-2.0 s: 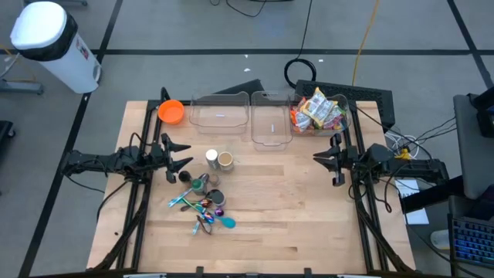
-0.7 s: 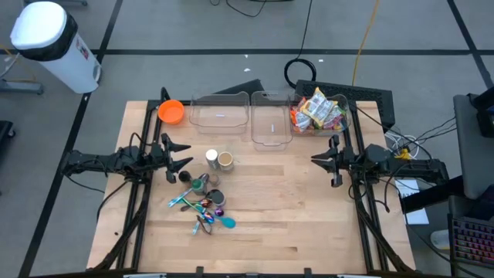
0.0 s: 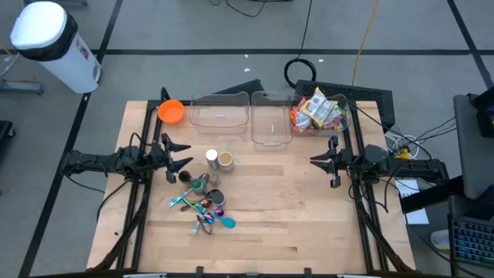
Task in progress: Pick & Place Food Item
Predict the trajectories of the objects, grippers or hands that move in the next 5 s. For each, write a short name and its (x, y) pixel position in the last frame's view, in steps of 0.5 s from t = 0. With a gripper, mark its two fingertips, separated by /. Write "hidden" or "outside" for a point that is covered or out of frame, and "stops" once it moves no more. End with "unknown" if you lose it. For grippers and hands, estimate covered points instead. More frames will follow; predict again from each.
white-capped spice bottle: (213, 159) (213, 159) (213, 159) (213, 159) (213, 159) (213, 159) (213, 159) (213, 158) (212, 149) (208, 127) (205, 109)
robot's left gripper: (191, 147)/(193, 158) (191, 147)/(193, 158) (191, 147)/(193, 158) (188, 143)/(189, 153) (188, 139)/(188, 147) (205, 145)/(209, 161) (210, 144)/(216, 160) (211, 147)/(217, 161) (212, 148)/(215, 157) (208, 127)/(214, 135) (197, 94)/(206, 100)

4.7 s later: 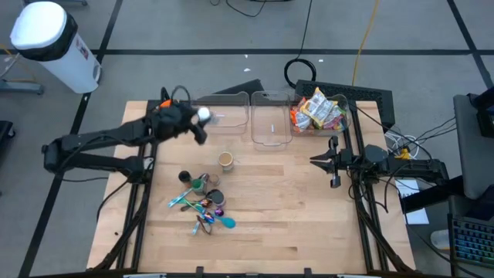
white-capped spice bottle: (206, 118) (204, 103) (206, 102) (209, 104) stops
tan-lidded jar: (226, 161) (226, 161) (226, 161) (226, 161) (226, 161) (226, 161) (226, 161) (226, 161) (226, 161) (226, 157) (228, 143)
robot's left gripper: (203, 108)/(210, 116) (200, 92)/(208, 96) (204, 99)/(212, 103) (204, 100)/(213, 104) (203, 92)/(215, 99) (225, 109)/(230, 121) (238, 144)/(239, 161) (232, 147)/(234, 167) (225, 147)/(229, 164) (226, 149)/(230, 165) (227, 142)/(231, 155)

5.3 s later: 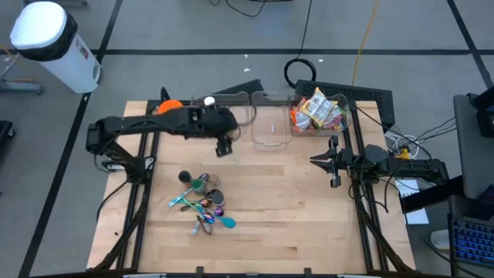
tan-lidded jar: (229, 135) (206, 115) (201, 114) (201, 117) (201, 117) (201, 117) (201, 117) (201, 117) (201, 117) hidden (201, 117)
robot's left gripper: (228, 120)/(232, 134) (208, 103)/(216, 113) (198, 109)/(206, 118) (197, 109)/(207, 119) (198, 107)/(208, 116) (194, 99)/(205, 107) (209, 94)/(217, 104) (222, 100)/(227, 113) (225, 107)/(229, 121) (230, 119)/(232, 135) (232, 146)/(231, 165)

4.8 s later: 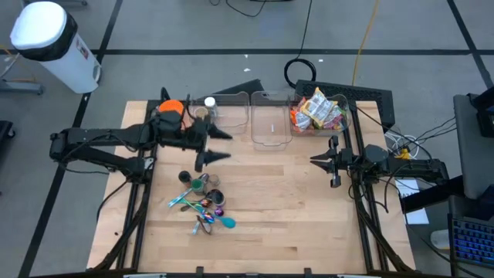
robot's left gripper: (233, 138)/(231, 155) (227, 158)/(226, 179) (199, 173)/(204, 187) (175, 164)/(186, 172) (168, 172)/(181, 179) (173, 170)/(185, 178) (174, 165)/(185, 173) (181, 165)/(192, 172) (181, 162)/(194, 170) (181, 165)/(193, 173) (183, 167)/(191, 173)

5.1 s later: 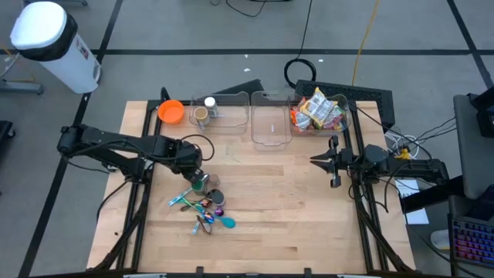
robot's left gripper: (183, 167)/(191, 173) (192, 153)/(199, 160) (209, 112)/(215, 120) (222, 97)/(227, 104) (218, 97)/(225, 103) (214, 98)/(221, 104) (215, 100)/(222, 107) (213, 96)/(222, 103) (218, 88)/(227, 97) (245, 116)/(249, 130) (250, 147)/(250, 164)

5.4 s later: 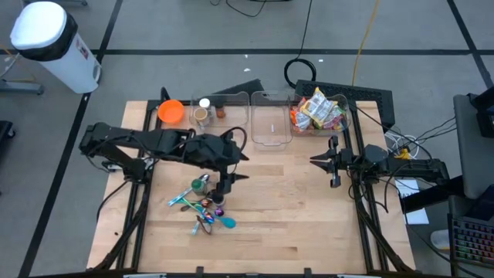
robot's left gripper: (249, 159)/(249, 176) (241, 181)/(239, 198) (206, 176)/(211, 191) (187, 171)/(195, 182) (189, 174)/(198, 184) (191, 175)/(200, 185) (192, 176)/(201, 187) (190, 178)/(199, 188) (190, 179)/(198, 188) (191, 175)/(198, 183) (208, 144)/(215, 153)

